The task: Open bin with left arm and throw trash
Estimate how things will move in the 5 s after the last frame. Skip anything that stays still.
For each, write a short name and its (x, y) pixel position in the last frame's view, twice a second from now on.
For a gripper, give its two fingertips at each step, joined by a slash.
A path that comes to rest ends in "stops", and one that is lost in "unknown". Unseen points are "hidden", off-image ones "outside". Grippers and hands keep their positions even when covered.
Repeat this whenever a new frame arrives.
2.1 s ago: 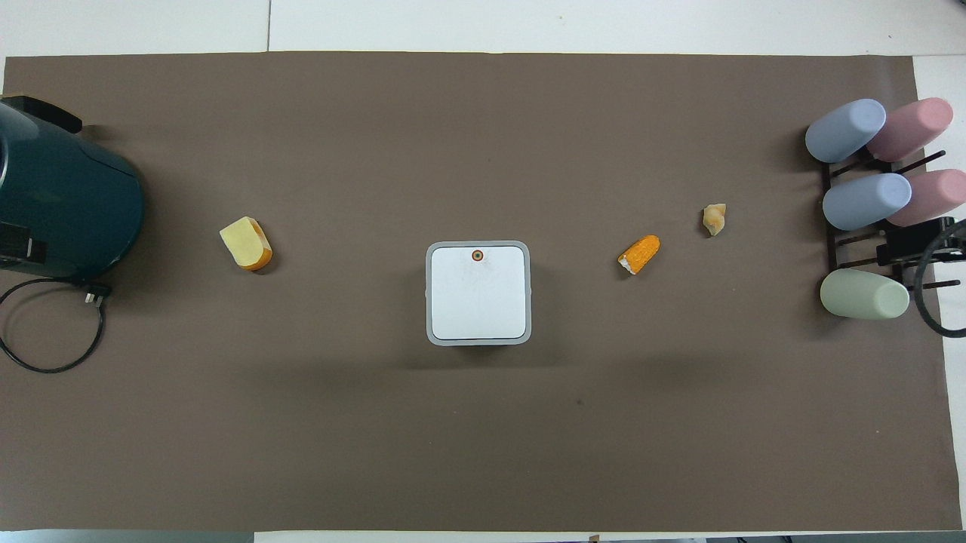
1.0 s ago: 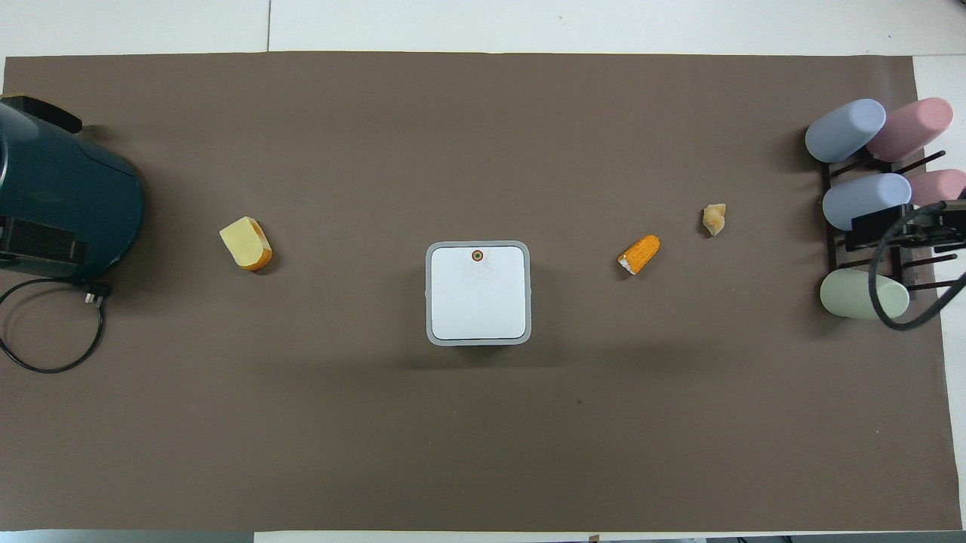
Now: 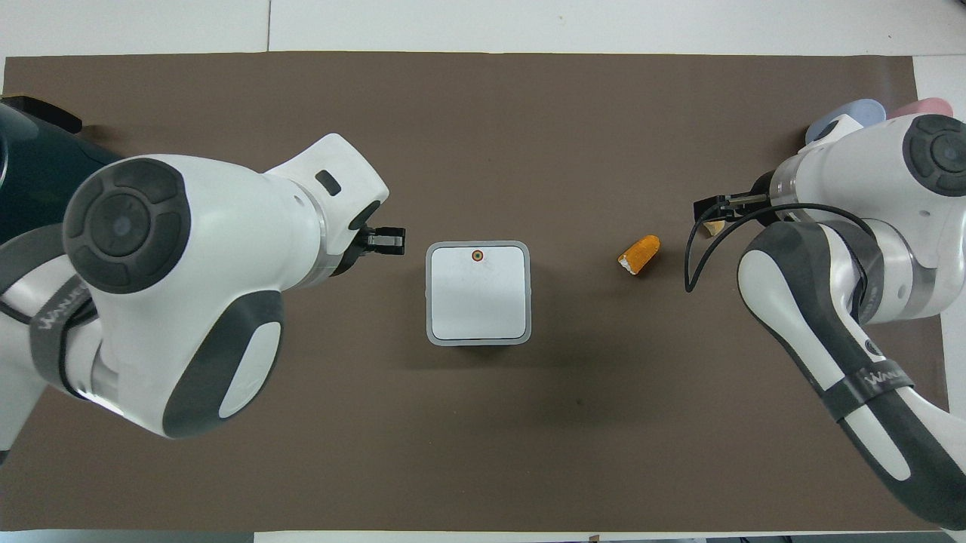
small beige food scrap: (714, 219) (714, 219) (714, 219) (714, 218) (716, 214) (719, 213) hidden hidden hidden (437, 261) (452, 297)
robot's left gripper: (379, 235)/(378, 235) (447, 228)/(446, 228) (474, 242)/(473, 242) (476, 248)/(475, 248) (478, 253)/(477, 253) (443, 290)/(442, 290) (379, 310)/(378, 310) (295, 254)/(258, 259) (260, 219)/(196, 234) (267, 226)/(214, 242) (260, 236)/(237, 243)
robot's right gripper: (760, 211)/(702, 216) (755, 216)/(700, 222) (738, 215)/(689, 220) (726, 224)/(696, 229) (717, 222)/(714, 222) (724, 219)/(722, 219) (619, 225)/(616, 225) (505, 257)/(502, 256) (464, 284)/(446, 276) (481, 296)/(424, 268) (484, 299)/(427, 272)

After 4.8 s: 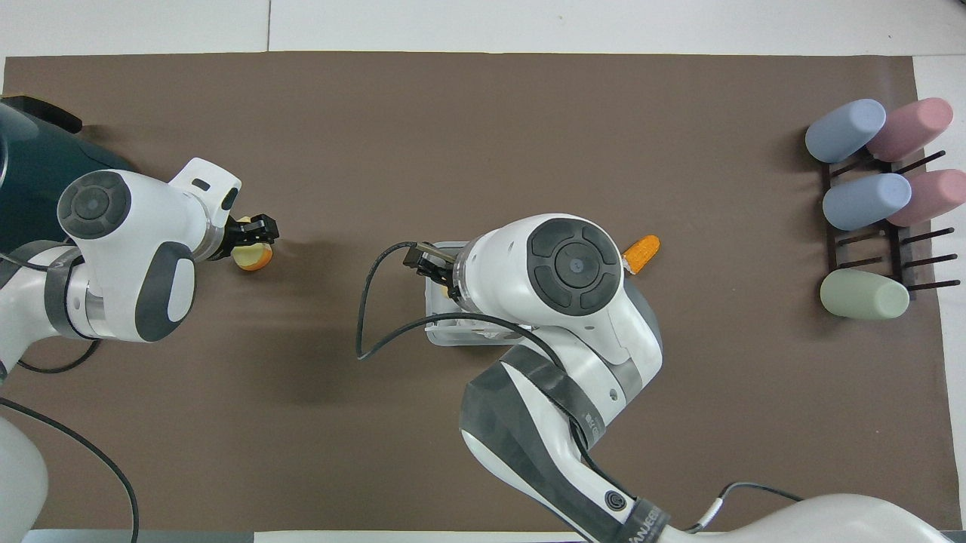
yellow bread chunk: (246, 243) (249, 241) (251, 233) (371, 246) (462, 267) (493, 282) (498, 276) (497, 276) (497, 276) (497, 276) hidden
orange food piece with white end: (638, 253) (638, 253) (638, 253) (638, 253) (636, 253) (641, 256) (648, 260) (631, 251) (560, 238) (486, 260) (460, 274)
robot's left gripper: (269, 234)/(226, 247) (249, 236)/(245, 238) (260, 221)/(256, 222) (401, 235)/(396, 236) (465, 261)/(460, 263) (501, 273)/(454, 285) (437, 251)/(373, 267) (308, 231)/(238, 243) (178, 218)/(100, 227) (108, 220)/(21, 227) (94, 231)/(7, 236)
robot's right gripper: (482, 297)/(426, 269) (516, 288)/(456, 269) (668, 212)/(607, 211) (681, 249)/(629, 248) (679, 254)/(630, 242) (672, 253)/(625, 241) (653, 252)/(635, 248) (641, 249)/(622, 246) (585, 225)/(564, 217) (489, 248)/(469, 237) (479, 281)/(446, 265)

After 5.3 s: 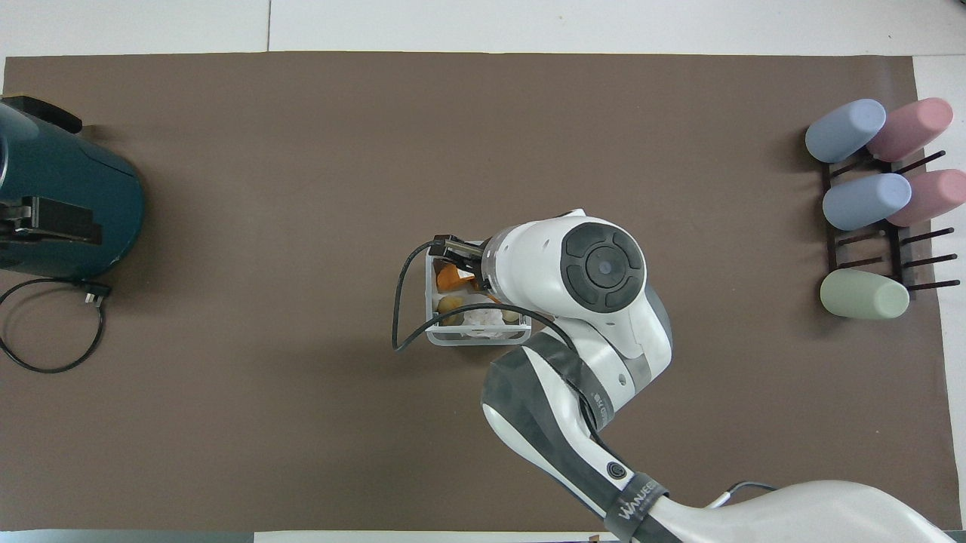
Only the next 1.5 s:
robot's right gripper: (502, 276)/(448, 255) (677, 210)/(611, 205) (868, 232)/(793, 231) (877, 254)/(804, 256)

